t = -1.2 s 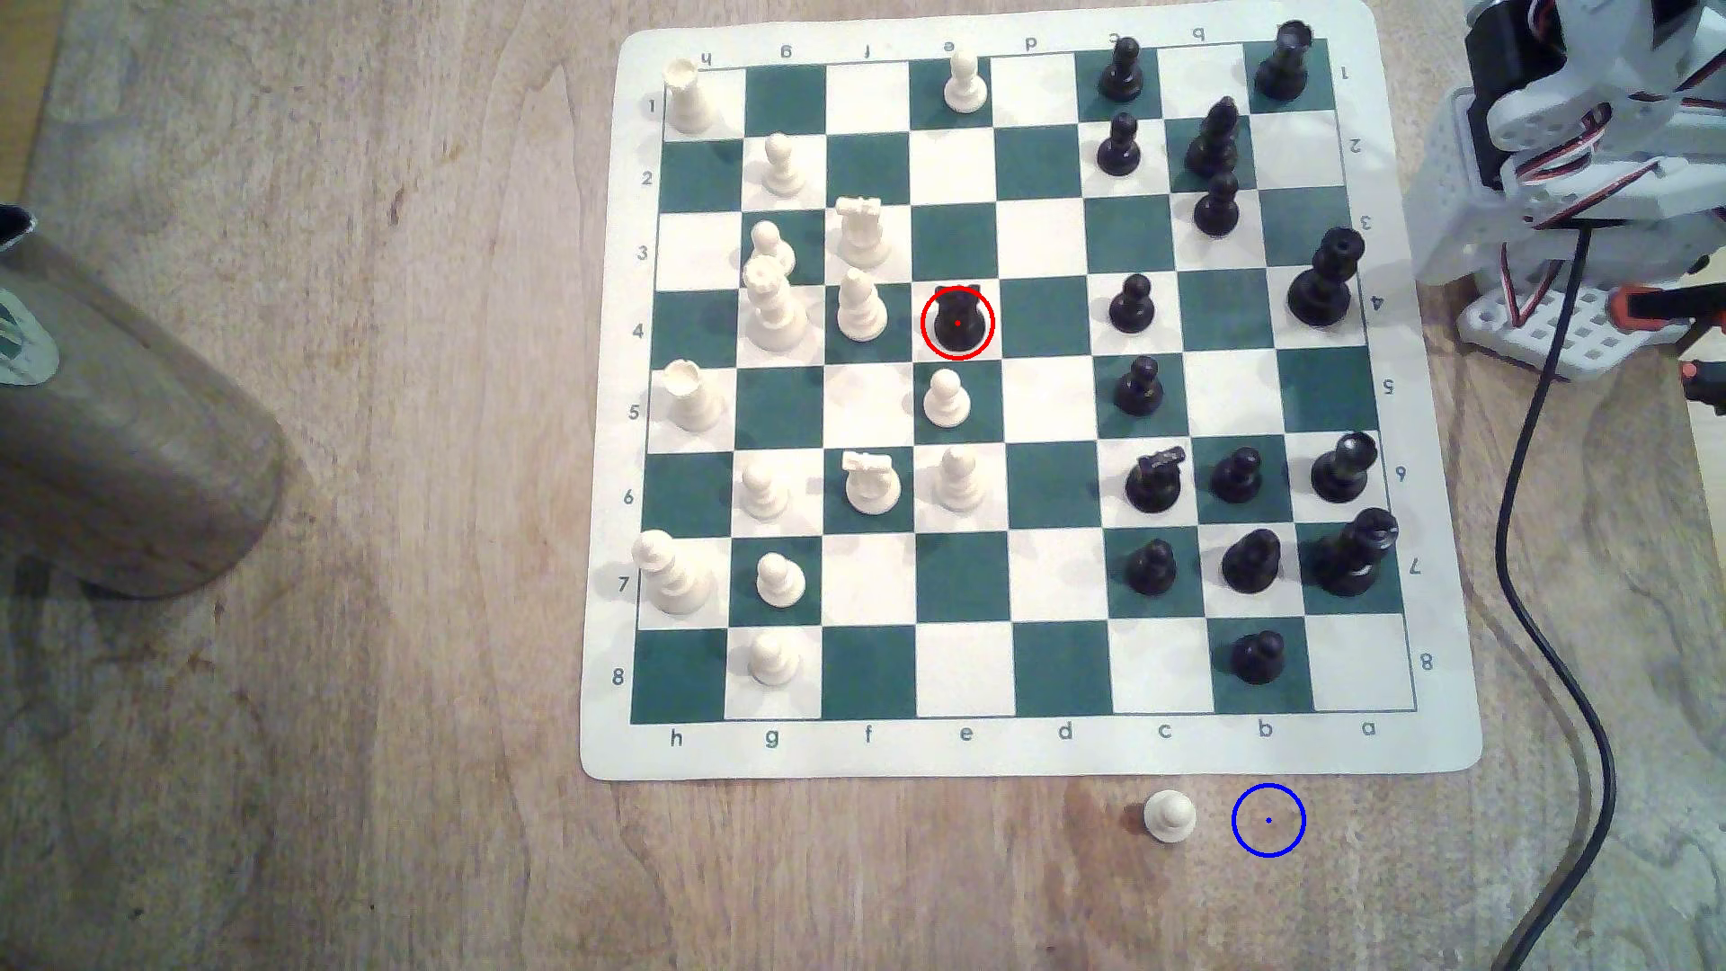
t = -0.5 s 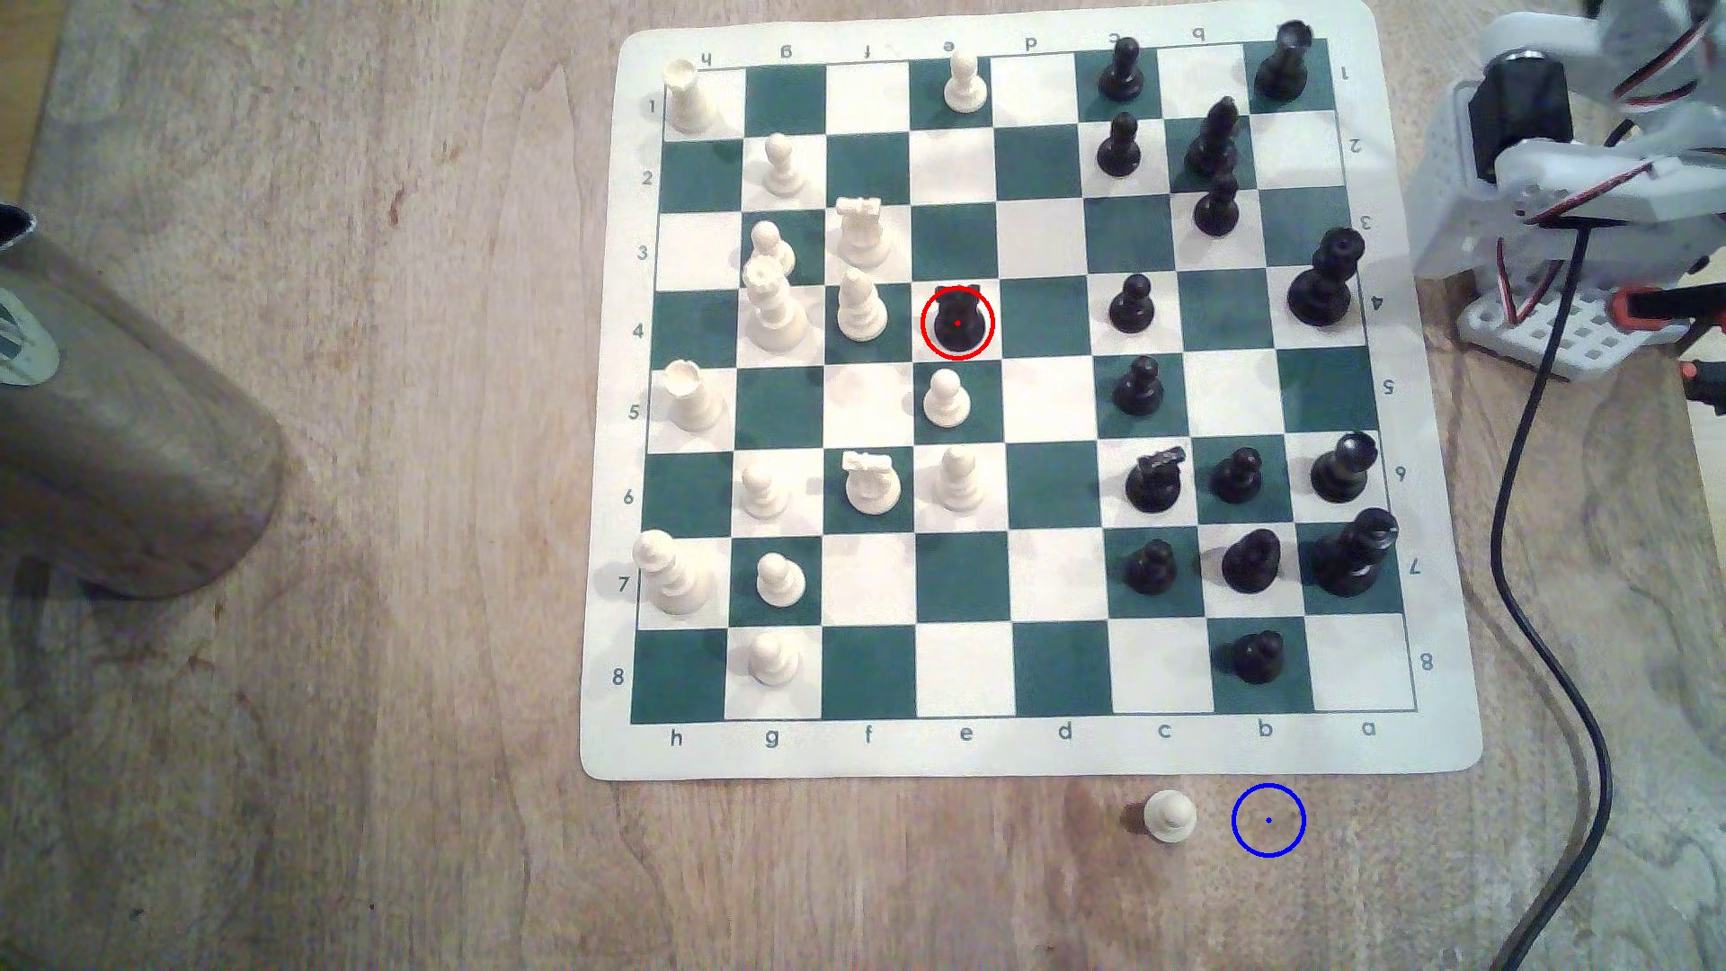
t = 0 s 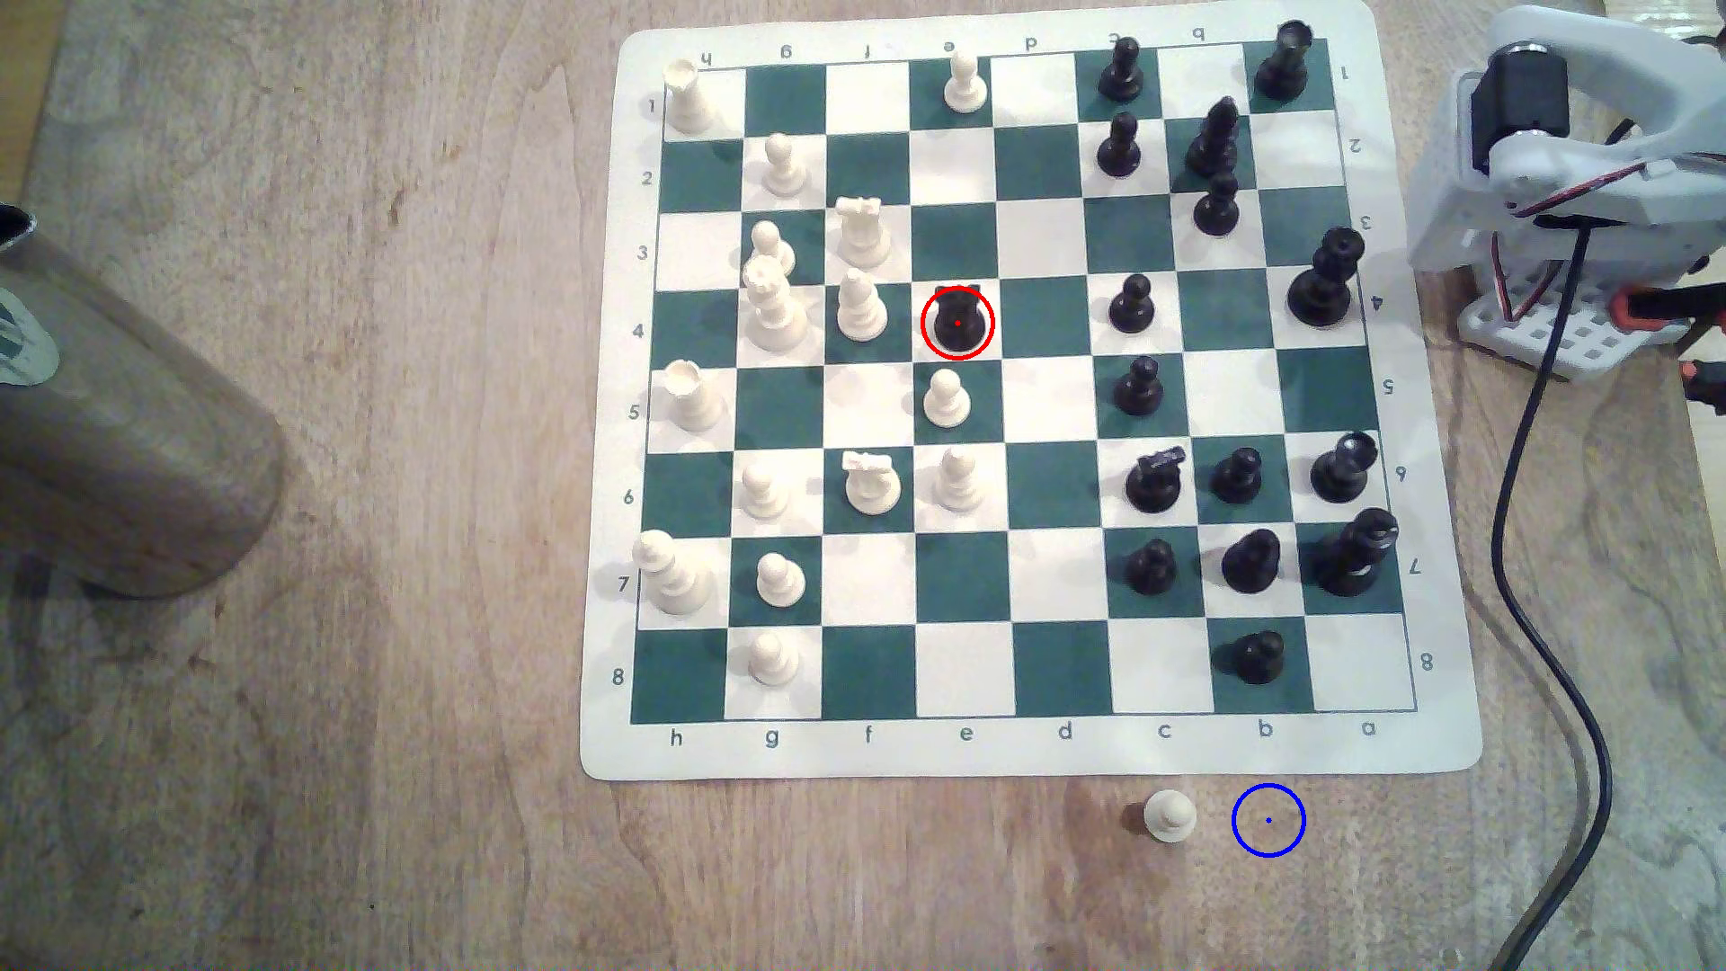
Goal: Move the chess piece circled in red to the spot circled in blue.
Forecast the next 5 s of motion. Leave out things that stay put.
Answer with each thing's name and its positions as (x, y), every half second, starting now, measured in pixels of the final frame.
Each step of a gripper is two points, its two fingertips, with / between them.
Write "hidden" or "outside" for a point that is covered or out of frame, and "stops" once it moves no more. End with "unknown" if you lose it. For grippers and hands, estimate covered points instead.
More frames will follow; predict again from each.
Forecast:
black chess knight: (957, 318) (957, 318) (957, 318) (957, 318) (957, 318) (957, 318) (957, 318) (972, 351) (998, 406) (1023, 461) hidden
gripper: outside (1082, 46)/(1089, 75) (1055, 131)/(1063, 170) (978, 222)/(989, 279) (962, 263)/(972, 308) (954, 266)/(963, 312) (938, 273)/(946, 317) (940, 296)/(948, 333) (946, 305)/(947, 311) (989, 316)/(991, 323) (1189, 640)/(1196, 646)

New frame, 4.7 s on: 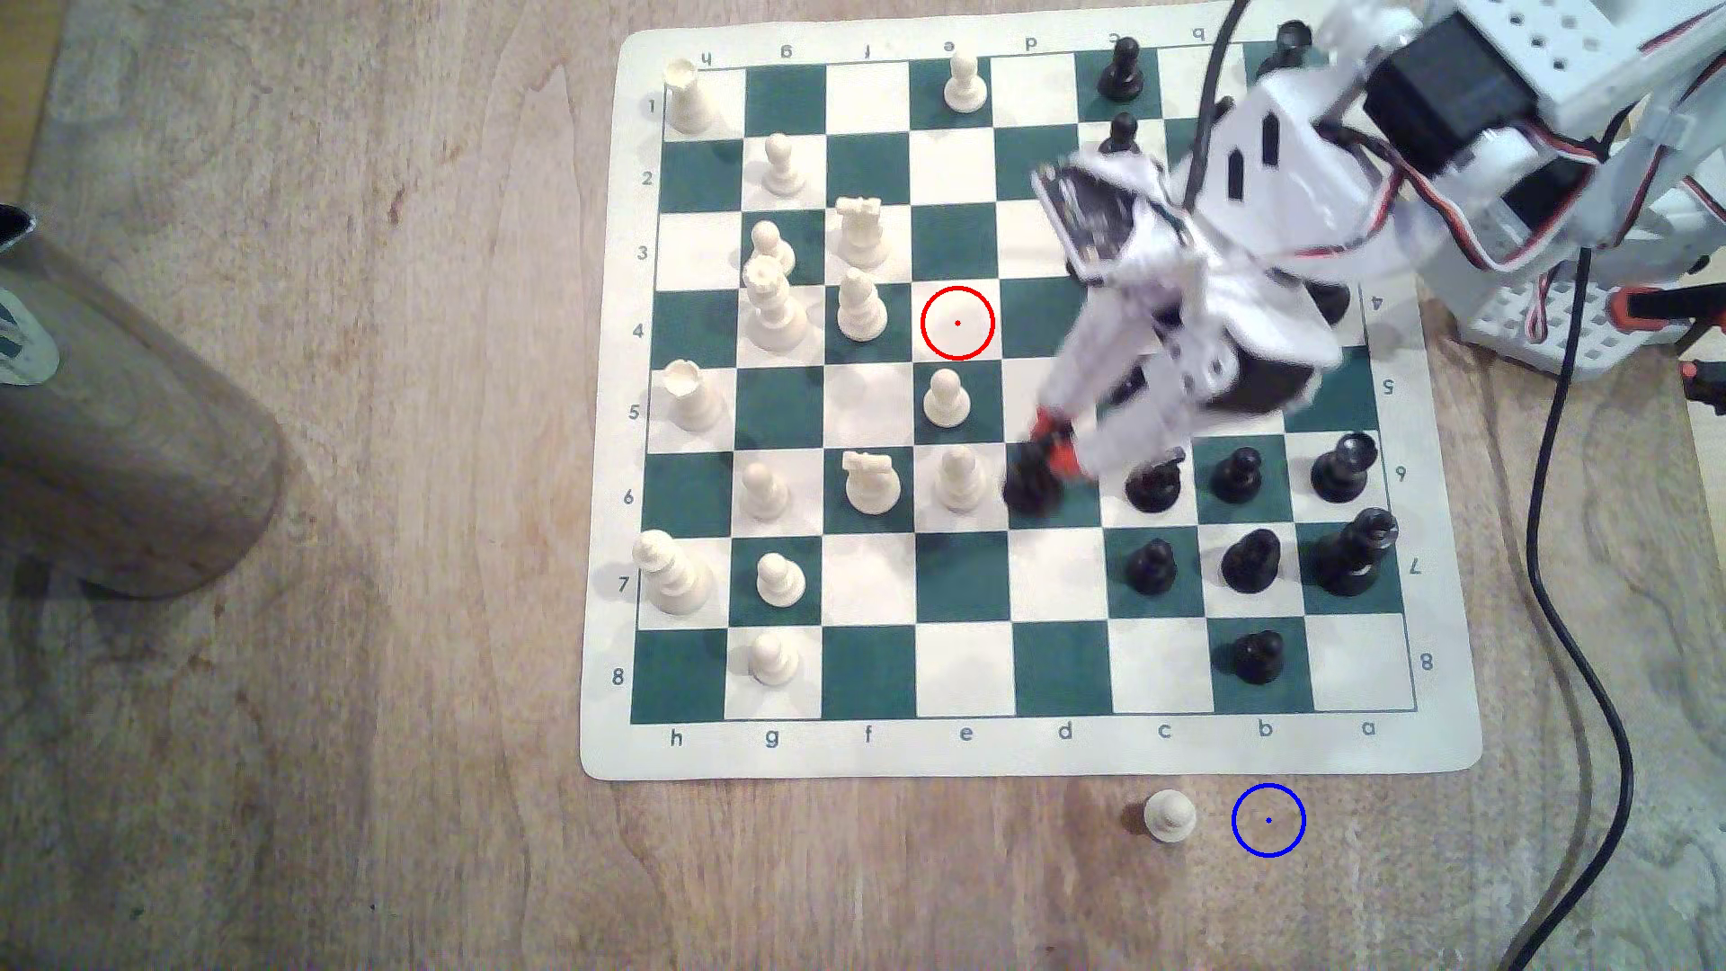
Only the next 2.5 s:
gripper: (1032, 450)/(1037, 457) (1291, 727)/(1299, 732) (1266, 801)/(1273, 805) (1250, 827)/(1257, 831) (1271, 845)/(1278, 849) (1270, 839)/(1285, 848)

